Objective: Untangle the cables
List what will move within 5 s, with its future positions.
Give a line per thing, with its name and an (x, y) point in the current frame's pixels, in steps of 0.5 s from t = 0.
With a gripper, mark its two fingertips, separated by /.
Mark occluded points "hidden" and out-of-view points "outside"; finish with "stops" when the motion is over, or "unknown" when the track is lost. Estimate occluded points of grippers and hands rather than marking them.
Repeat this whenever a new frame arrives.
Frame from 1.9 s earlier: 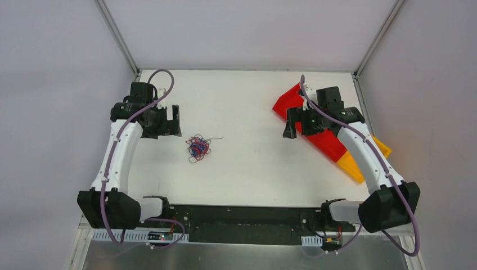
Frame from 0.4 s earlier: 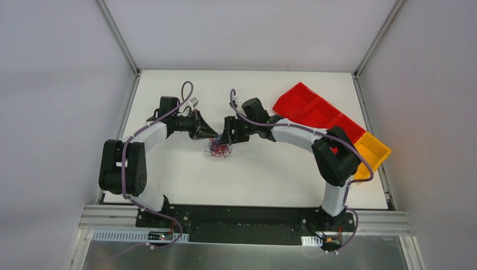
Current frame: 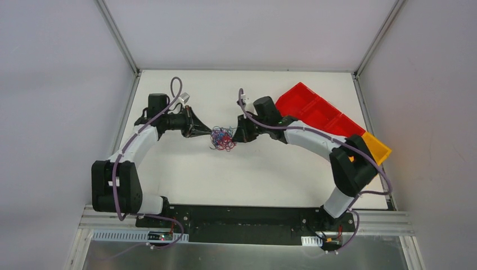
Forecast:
red cable: (224, 139) (212, 129) (195, 135) (178, 143) (174, 149) (167, 152) (167, 149) (180, 139) (185, 136) stops
blue cable: (221, 138) (223, 134) (227, 146) (218, 155) (215, 157) (199, 157) (195, 157) (199, 152) stops
dark brown cable: (224, 139) (226, 138) (233, 149) (225, 157) (223, 159) (207, 156) (202, 155) (205, 154) stops
purple cable: (226, 139) (248, 142) (267, 149) (272, 153) (277, 142) (331, 109) (346, 85) (327, 66) (313, 67) (299, 81) (296, 95)
purple cable: (223, 139) (224, 136) (227, 146) (216, 153) (211, 155) (195, 155) (190, 153) (197, 148) stops
robot's left gripper: (211, 129)/(211, 129) (180, 115)/(181, 114) (149, 124)/(150, 124) (123, 136)/(124, 136) (135, 143)/(136, 143) (125, 154)/(125, 154) (137, 145)/(138, 145) (166, 127)/(167, 127) (169, 128)/(169, 128) stops
robot's right gripper: (234, 140)/(234, 140) (285, 149)/(285, 149) (314, 151)/(314, 151) (330, 157)/(330, 157) (331, 130)/(331, 130) (362, 93)/(362, 93) (370, 56)/(370, 56) (344, 32)/(344, 32) (328, 47)/(328, 47) (311, 65)/(311, 65) (317, 89)/(317, 89)

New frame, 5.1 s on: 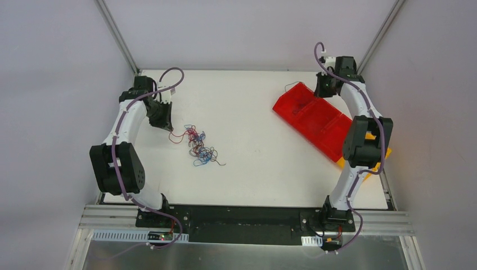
red cable: (186, 136) (188, 136) (192, 135) (209, 134) (227, 139) (230, 147) (251, 144) (268, 140) (246, 135) (236, 131) (230, 131)
blue cable: (200, 151) (200, 150) (201, 150) (209, 149) (230, 146) (231, 146) (242, 145) (251, 144) (240, 149) (236, 149) (234, 149)
dark brown cable: (206, 154) (206, 154) (207, 154) (211, 152) (223, 147) (230, 148) (240, 147) (248, 147) (240, 151) stops
purple cable: (199, 147) (199, 147) (200, 147) (210, 147) (231, 148) (235, 149) (246, 147) (256, 146) (242, 148) (236, 148) (235, 148)
robot's left gripper: (171, 129)/(172, 129) (174, 130)/(175, 130) (176, 130)/(177, 130) (223, 114)/(224, 114) (198, 130)/(198, 130) (195, 138)/(195, 138) (187, 133)/(188, 132) (140, 83)/(144, 82) (212, 119)/(223, 114) (230, 124)/(240, 116) (229, 126)/(240, 120)
robot's right gripper: (314, 95)/(314, 95) (300, 97)/(300, 97) (296, 102)/(305, 100) (285, 93)/(301, 90) (243, 126)/(255, 121) (235, 147)/(246, 140) (250, 151)/(250, 151) (279, 152)/(279, 152) (252, 133)/(252, 133) (246, 132)/(246, 132) (245, 132)/(245, 132)

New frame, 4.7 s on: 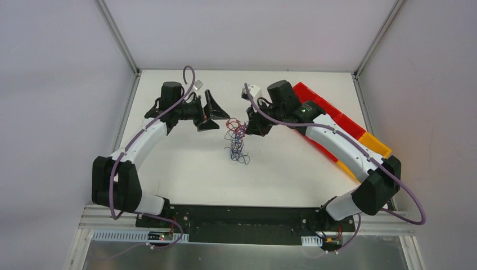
red cable: (236, 129) (225, 132) (214, 137) (213, 140) (210, 142) (196, 141) (182, 141) (170, 142) (167, 142) (187, 144) (201, 151)
blue cable: (237, 148) (232, 149) (226, 150) (225, 152) (227, 152) (237, 139) (247, 127) (253, 112) (281, 109) (272, 116) (246, 134)
dark brown cable: (238, 151) (235, 151) (229, 151) (228, 153) (227, 152) (223, 145) (219, 139) (217, 131) (264, 133) (274, 135) (257, 144)
purple cable: (237, 148) (233, 149) (227, 150) (226, 151) (230, 148) (254, 124) (278, 99) (298, 78) (306, 69) (284, 75) (265, 123)
robot's left gripper: (220, 126)/(230, 116) (237, 126)/(242, 123) (209, 135)/(209, 135) (209, 136)/(209, 135) (208, 137)/(209, 136) (204, 138)/(205, 137) (179, 143)/(179, 142) (164, 145)/(165, 145) (148, 150)/(149, 149) (173, 131)/(179, 130) (180, 128)/(192, 130)
robot's right gripper: (246, 131)/(246, 131) (241, 130)/(241, 130) (244, 139)/(254, 134) (227, 151)/(236, 146) (218, 155)/(225, 152) (231, 151)/(231, 151) (286, 94)/(286, 94) (336, 52)/(336, 52) (348, 33)/(348, 33) (296, 43)/(296, 43) (274, 127)/(274, 127)

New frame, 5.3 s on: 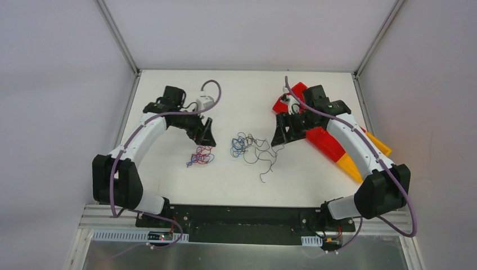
blue cable: (239, 145) (239, 145) (239, 145) (213, 140) (212, 137) (220, 135) (226, 132) (225, 130) (196, 154) stops
dark brown cable: (256, 150) (255, 150) (255, 149) (229, 141) (226, 140) (235, 144) (241, 146) (235, 145) (227, 147) stops
purple cable: (263, 154) (262, 154) (262, 153) (229, 141) (224, 139) (232, 142) (238, 143) (232, 142) (231, 147) stops
robot's left gripper: (208, 135)/(216, 143) (225, 144)/(234, 143) (235, 148)/(240, 147) (207, 137)/(207, 136) (220, 140)/(220, 139) (229, 140)/(229, 140) (222, 132)/(222, 132) (212, 131)/(212, 131) (201, 140)/(202, 140) (197, 146)/(206, 142) (198, 145)/(206, 142)
robot's right gripper: (272, 144)/(282, 142) (251, 144)/(261, 142) (250, 150)/(254, 148) (279, 126)/(279, 126) (250, 134)/(257, 128) (230, 132)/(234, 130) (242, 126)/(242, 126) (268, 110)/(268, 110) (287, 85)/(292, 83) (233, 137)/(240, 132) (222, 139)/(227, 132)

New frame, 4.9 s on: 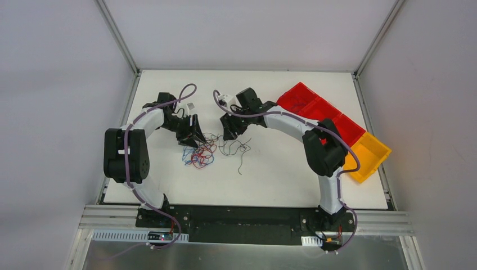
blue cable: (196, 154) (196, 154) (198, 154) (200, 154) (208, 147) stops
dark brown cable: (227, 147) (227, 147) (224, 143) (221, 139) (223, 134) stops
purple cable: (231, 147) (231, 147) (229, 136) (227, 124) (236, 98) (267, 70) (291, 84) (294, 98) (297, 102) (300, 97) (299, 102)
robot's left gripper: (198, 145)/(206, 142) (198, 146)/(206, 142) (193, 136)/(204, 130) (202, 119)/(213, 119) (218, 119)/(225, 120) (209, 139)/(213, 138) (209, 138)/(213, 137) (205, 134)/(209, 134) stops
robot's right gripper: (224, 139)/(229, 133) (219, 139)/(222, 134) (222, 129)/(222, 129) (225, 102)/(225, 102) (228, 68)/(228, 68) (271, 45)/(271, 45) (299, 63)/(299, 63) (299, 90)/(299, 90) (301, 90)/(301, 90) (309, 75)/(309, 75) (305, 92)/(305, 92)

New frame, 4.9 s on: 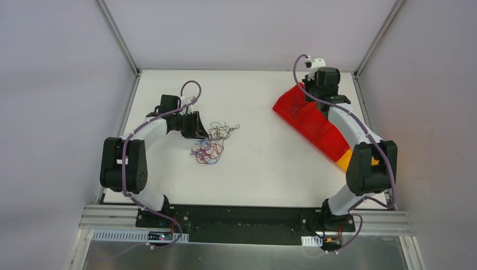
red cable: (209, 153) (209, 153) (209, 153) (209, 153) (209, 153) (209, 154) (210, 155) (211, 153) (212, 145) stops
blue cable: (208, 148) (208, 148) (208, 148) (208, 148) (208, 148) (208, 151) (208, 153) (225, 146) (231, 137) (226, 142) (222, 147)
dark brown cable: (221, 132) (220, 132) (220, 132) (220, 132) (220, 132) (219, 133) (222, 131) (251, 108) (256, 95) (245, 103) (239, 125)
robot's left gripper: (204, 136)/(208, 136) (203, 136)/(207, 135) (202, 137)/(205, 136) (203, 135)/(206, 134) (202, 137)/(209, 135) (201, 146)/(210, 141) (203, 146)/(208, 144) (203, 148)/(204, 148) (200, 148)/(208, 145) (224, 113)/(234, 123) (225, 135)/(226, 136)
robot's right gripper: (306, 91)/(306, 91) (300, 80)/(300, 80) (309, 87)/(309, 87) (300, 99)/(309, 97) (249, 102)/(263, 94) (219, 134)/(230, 126) (233, 125)/(233, 125) (266, 68)/(266, 68) (277, 43)/(277, 43) (255, 59)/(255, 59) (267, 40)/(267, 40)

